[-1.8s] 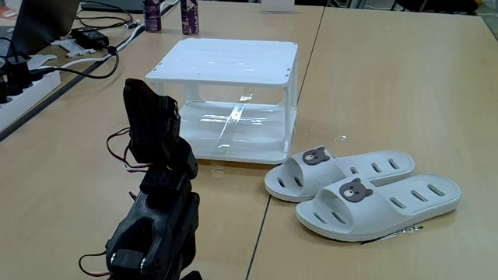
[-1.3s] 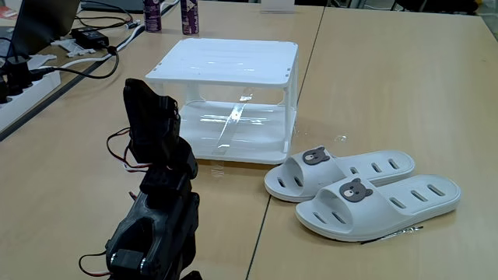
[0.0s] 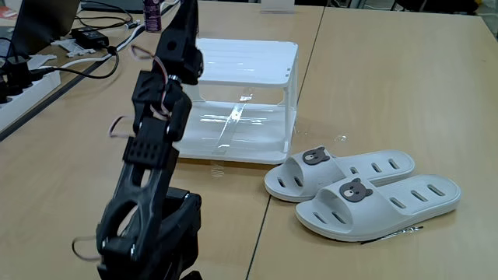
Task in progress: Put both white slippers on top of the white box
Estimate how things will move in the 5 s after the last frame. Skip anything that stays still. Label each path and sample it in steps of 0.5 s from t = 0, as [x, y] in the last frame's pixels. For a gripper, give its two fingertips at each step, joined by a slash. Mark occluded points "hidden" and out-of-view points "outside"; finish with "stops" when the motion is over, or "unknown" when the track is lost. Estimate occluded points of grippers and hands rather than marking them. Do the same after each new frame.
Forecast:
white slipper with bear: [339, 174] [339, 174] [339, 174] [339, 174] [339, 174] [339, 174] [340, 174] [344, 173] [351, 170] [358, 157] [337, 93]
gripper: outside [257, 60]/[257, 60] [252, 144]/[252, 144] [246, 142]/[246, 142] [246, 151]/[242, 163] [272, 156]/[269, 167] [287, 148]/[283, 163] [335, 141]/[331, 156] [341, 140]/[339, 150] [352, 135]/[352, 135] [349, 60]/[349, 61]

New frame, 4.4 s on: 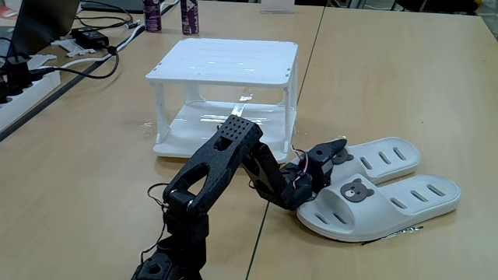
white slipper with bear: [355, 167] [351, 110] [286, 41] [242, 42] [199, 43] [182, 46] [195, 51] stops
gripper: [348, 142]/[348, 143] [360, 77]/[360, 77] outside outside [169, 0]/[169, 1] [178, 18]/[178, 19] [188, 17]/[186, 29] [188, 24]/[185, 43] [185, 18]/[182, 38] [267, 28]/[263, 49] [304, 130]/[300, 149]

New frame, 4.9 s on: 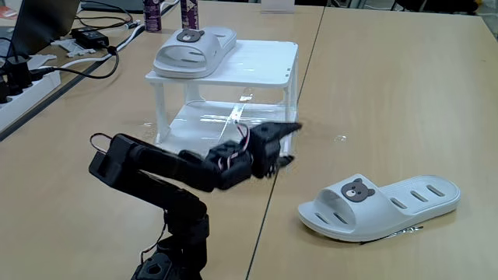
white slipper with bear: [378, 208] [378, 208] [378, 208] [378, 208] [381, 207] [390, 204] [401, 188] [396, 132] [364, 58] [290, 26] [257, 19]
gripper: [303, 124]/[299, 143] [306, 145]/[302, 164] [315, 170]/[309, 189] [339, 171]/[333, 189] [373, 179]/[367, 197] [394, 175]/[389, 189] [408, 174]/[408, 174] [406, 103]/[406, 103] [367, 18]/[367, 18] outside outside

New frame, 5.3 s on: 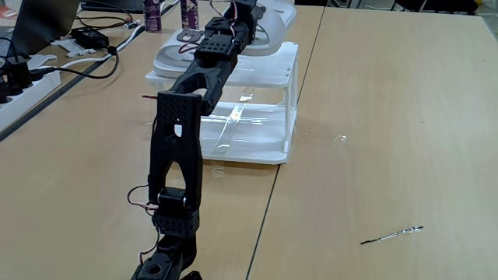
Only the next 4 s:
white slipper with bear: [258, 26] [249, 37] [251, 50] [250, 51] stops
gripper: outside [248, 10]/[248, 10] [252, 24]/[252, 24] [250, 19]/[247, 37] [247, 21]/[243, 39] [236, 24]/[234, 34] [198, 22]/[198, 22] [144, 46]/[144, 46] [129, 85]/[129, 85]

